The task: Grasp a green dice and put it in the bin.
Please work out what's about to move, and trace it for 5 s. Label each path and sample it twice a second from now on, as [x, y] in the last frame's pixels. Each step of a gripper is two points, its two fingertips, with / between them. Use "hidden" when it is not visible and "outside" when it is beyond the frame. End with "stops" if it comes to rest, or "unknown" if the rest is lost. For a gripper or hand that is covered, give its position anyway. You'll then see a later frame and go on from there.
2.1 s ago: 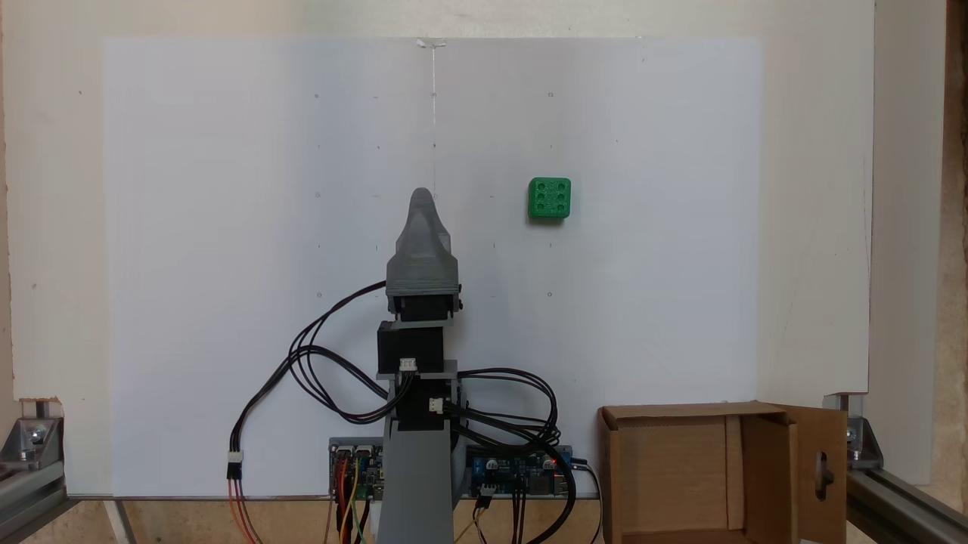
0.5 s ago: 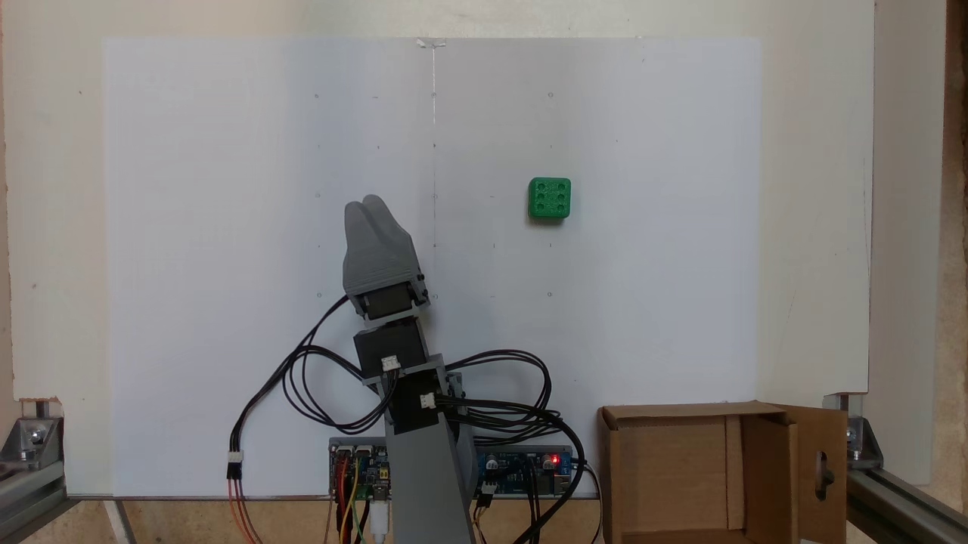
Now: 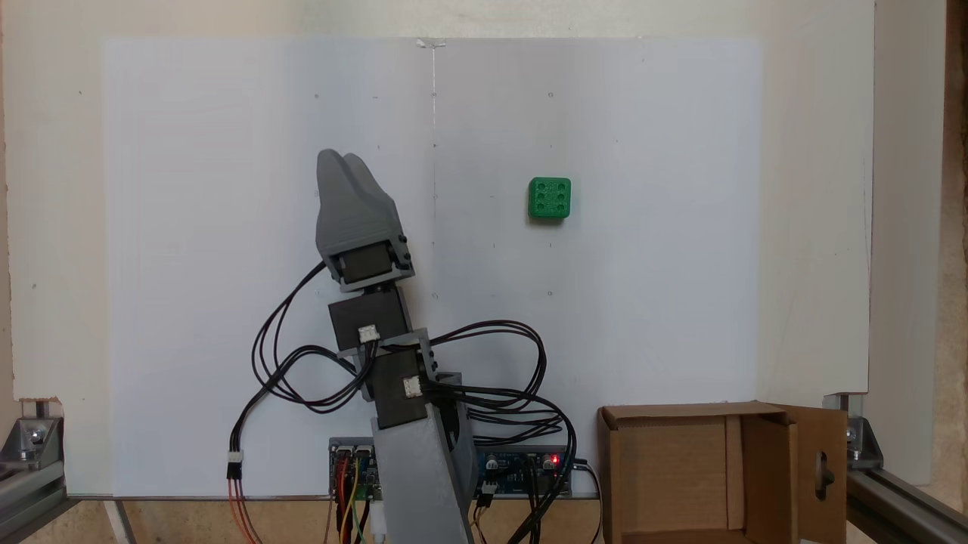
gripper: [314, 154]/[332, 155] [342, 150]/[364, 193] [390, 160]/[402, 223] [418, 122]/[422, 192] [525, 146]/[502, 210] [558, 164]/[544, 231] [562, 149]/[554, 219] [566, 133]/[558, 202] [563, 122]/[557, 189] [564, 120]/[558, 185] [571, 131]/[563, 193]

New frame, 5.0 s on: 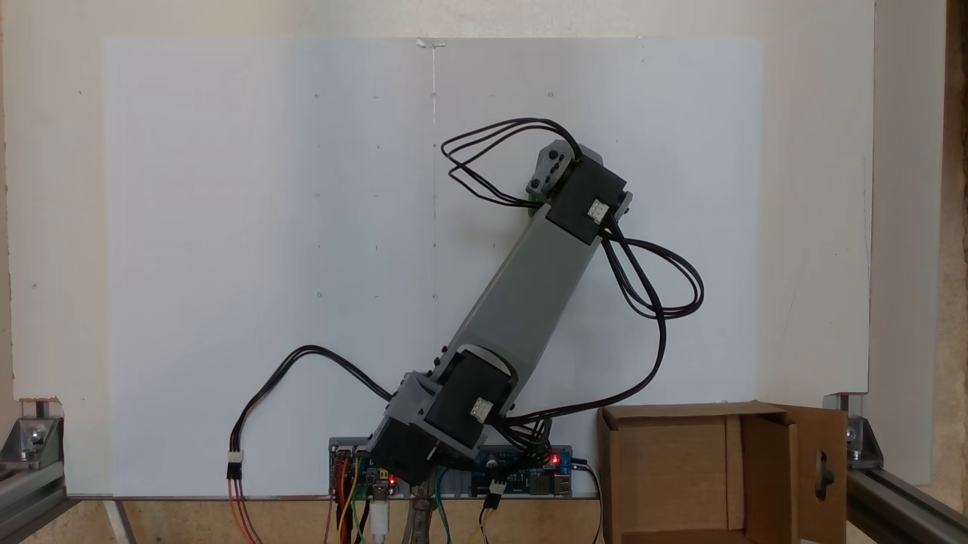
green dice: [549, 198] [549, 198] [549, 198] [549, 198] [549, 198] hidden hidden [638, 287] [685, 413] [702, 478] [693, 481]
gripper: [570, 130]/[562, 192] [567, 140]/[559, 201] [567, 140]/[559, 199] [565, 139]/[558, 197] [561, 157]/[556, 198] [559, 169]/[555, 198] [573, 146]/[567, 180] [689, 259]/[665, 283] [769, 441]/[733, 446] [769, 489]/[730, 487] [905, 361]/[818, 375]

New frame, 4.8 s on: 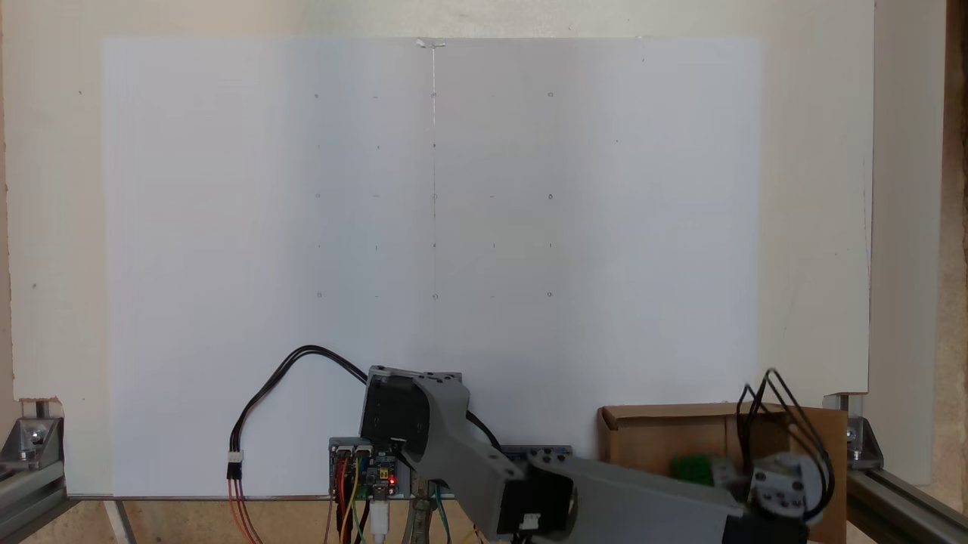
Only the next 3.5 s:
gripper: [863, 474]/[785, 472] [735, 73]/[678, 133] [451, 41]/[449, 104] [442, 124]/[443, 155] [408, 148]/[414, 159] [410, 194]/[416, 189] [412, 213]/[418, 204] [412, 213]/[417, 204]

